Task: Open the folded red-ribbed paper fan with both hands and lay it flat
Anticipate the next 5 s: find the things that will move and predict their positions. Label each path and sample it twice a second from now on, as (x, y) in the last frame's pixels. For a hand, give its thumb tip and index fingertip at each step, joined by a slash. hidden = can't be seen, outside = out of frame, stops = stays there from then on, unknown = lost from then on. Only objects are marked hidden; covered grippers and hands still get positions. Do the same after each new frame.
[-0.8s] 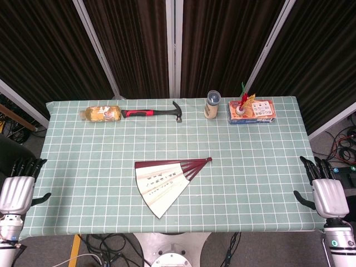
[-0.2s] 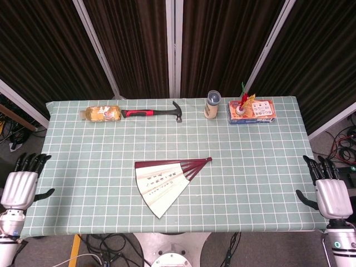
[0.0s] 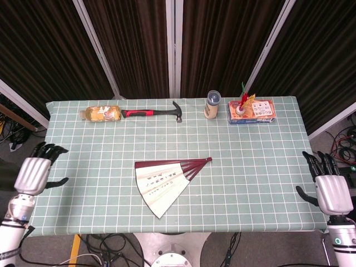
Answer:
red-ribbed paper fan: (166, 181) (166, 181) (166, 181) (166, 181) (166, 181) (166, 183) (163, 182) (158, 168) (157, 158) (163, 156) (169, 156)
left hand: (68, 179)/(68, 151) (120, 170)/(129, 149) (151, 166)/(162, 150) (162, 166)/(172, 153) (168, 169)/(177, 156) (169, 170)/(176, 160) (169, 169)/(173, 160) (162, 159)/(163, 153) (157, 152)/(156, 146) (161, 151)/(160, 146) (168, 151)/(166, 146)
right hand: (296, 186)/(303, 152) (297, 185)/(303, 150) (299, 185)/(305, 150) (301, 186)/(308, 151) (303, 186)/(310, 151) (304, 186)/(311, 151) (303, 185)/(311, 150) (286, 185)/(290, 152) (246, 176)/(243, 152) (212, 168)/(207, 148) (190, 164)/(187, 144)

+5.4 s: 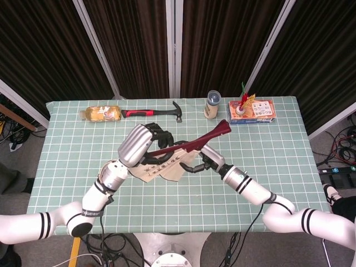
red-ribbed paper fan: (173, 158) (173, 155) (175, 150) (177, 147) (178, 149) (180, 152) (185, 158) (189, 166) (191, 172) stops
left hand: (173, 151)/(171, 146) (167, 151)/(164, 145) (155, 152)/(153, 146) (146, 152)/(146, 147) (137, 158)/(143, 148) (136, 163)/(143, 152) (139, 171)/(148, 157) (142, 176)/(156, 159) (139, 175)/(152, 150) (106, 169)/(109, 138) (66, 170)/(60, 141)
right hand: (180, 163)/(174, 145) (182, 156)/(183, 141) (193, 149)/(191, 137) (205, 148)/(204, 138) (220, 152)/(216, 142) (225, 157)/(218, 144) (232, 166)/(222, 149) (238, 180)/(227, 155) (243, 187)/(232, 156) (258, 180)/(253, 148) (277, 173)/(281, 139)

